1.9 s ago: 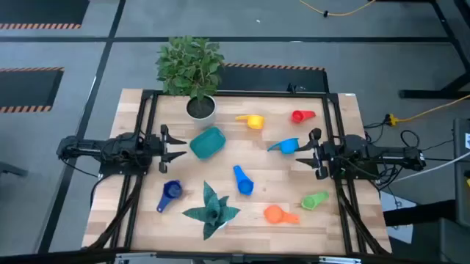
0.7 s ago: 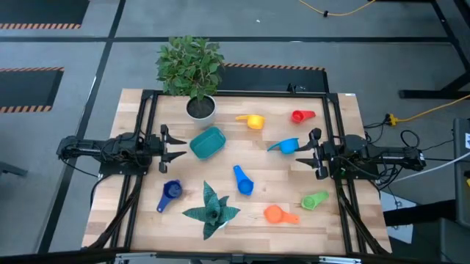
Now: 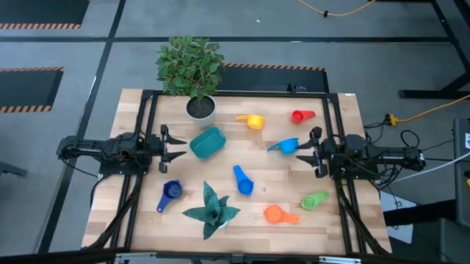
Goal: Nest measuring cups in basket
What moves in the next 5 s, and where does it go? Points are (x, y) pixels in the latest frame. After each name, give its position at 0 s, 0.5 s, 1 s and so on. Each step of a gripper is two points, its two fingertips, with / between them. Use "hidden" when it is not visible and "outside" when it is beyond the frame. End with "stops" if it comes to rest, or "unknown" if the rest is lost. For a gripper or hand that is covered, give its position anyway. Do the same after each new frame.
robot's right gripper: (297, 155)/(295, 147) (301, 144)/(300, 136) (296, 133)/(297, 126) (286, 126)/(288, 119) (283, 122)/(286, 116) (281, 131)/(283, 126) (285, 139)/(287, 134) (286, 140)/(288, 135) (290, 148)/(290, 144) stops

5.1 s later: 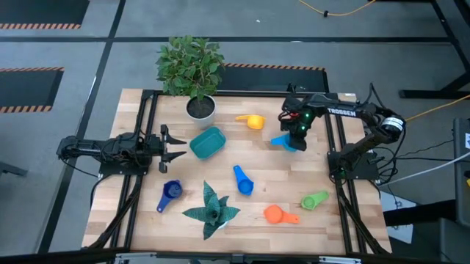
robot's right gripper: (290, 147)/(290, 147) (290, 141)/(290, 141) (284, 140)/(284, 140) (286, 151)/(286, 151) (285, 150)/(285, 150) (273, 135)/(273, 133) (268, 122)/(268, 113) (261, 114)/(262, 106) (259, 116)/(260, 110) (258, 122)/(258, 117) (256, 124)/(256, 120)

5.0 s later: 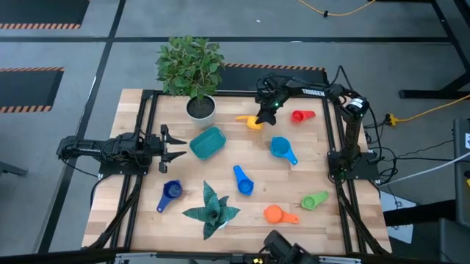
yellow measuring cup: (253, 121) (253, 122) (256, 126) (259, 131) (261, 135) (256, 137) (251, 139) (246, 141) (244, 149) (242, 152) (241, 153)
robot's left gripper: (187, 144)/(187, 152) (187, 144)/(187, 152) (187, 144)/(187, 152) (186, 143)/(186, 151) (182, 137)/(182, 146) (182, 138)/(181, 145) (186, 138)/(185, 143) (194, 137)/(193, 142) (212, 136)/(213, 141) (224, 144)/(224, 149) (225, 148)/(225, 153)
robot's right gripper: (256, 124)/(256, 120) (254, 125)/(254, 125) (257, 129)/(257, 129) (266, 133)/(265, 132) (271, 144)/(271, 143) (275, 148)/(274, 147) (268, 141)/(267, 141) (259, 149)/(259, 149) (256, 156)/(256, 155) (251, 162)/(251, 161) (252, 162)/(251, 161)

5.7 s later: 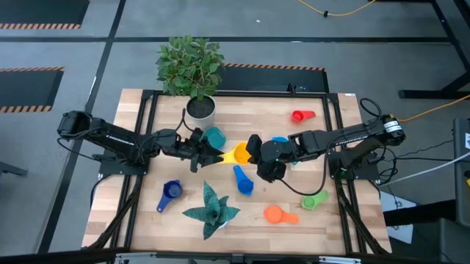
yellow measuring cup: (239, 154) (239, 154) (239, 153) (238, 152) (237, 150) (238, 144) (239, 139) (239, 134) stops
robot's left gripper: (225, 155)/(224, 160) (225, 156)/(224, 159) (224, 158)/(224, 158) (224, 157)/(224, 157) (225, 156)/(225, 156) (225, 151)/(225, 151) (224, 145)/(224, 146) (230, 145)/(231, 145) stops
robot's right gripper: (250, 161)/(250, 161) (250, 161)/(250, 161) (250, 161)/(250, 161) (251, 162)/(249, 161) (251, 159)/(248, 157) (253, 162)/(248, 155) (274, 151)/(271, 142) (296, 118)/(300, 109) (272, 124)/(275, 116) (256, 128)/(259, 120) (252, 127)/(254, 119)

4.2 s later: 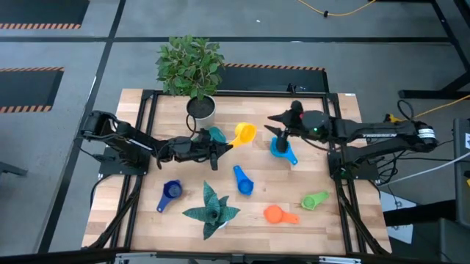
yellow measuring cup: (242, 135) (242, 135) (242, 135) (242, 135) (243, 135) (247, 136) (271, 137) (292, 137) (293, 141) (290, 146) (287, 148)
robot's right gripper: (264, 126)/(268, 118) (253, 128)/(256, 120) (251, 127)/(254, 120) (249, 126)/(251, 122) (250, 125)/(250, 124) (253, 125)/(253, 124) (275, 125)/(275, 123) (293, 125)/(293, 123) (290, 132)/(289, 130) (284, 138)/(282, 136) (280, 138)/(279, 137)

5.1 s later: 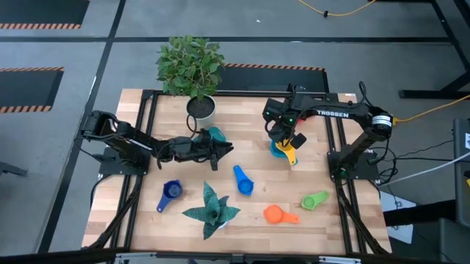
robot's left gripper: (232, 144)/(234, 148) (232, 145)/(233, 148) (232, 145)/(233, 148) (232, 145)/(233, 148) (232, 145)/(233, 148) (232, 145)/(233, 148) (232, 145)/(233, 148) (232, 145)/(233, 148) (232, 144)/(234, 146) (249, 137)/(251, 140) (263, 143)/(265, 146)
robot's right gripper: (280, 138)/(279, 137) (280, 138)/(278, 136) (280, 138)/(278, 136) (280, 138)/(278, 136) (283, 140)/(281, 137) (288, 144)/(284, 140) (300, 155)/(297, 149) (307, 157)/(305, 151) (300, 152)/(299, 146) (300, 147)/(300, 141) (300, 148)/(301, 142)

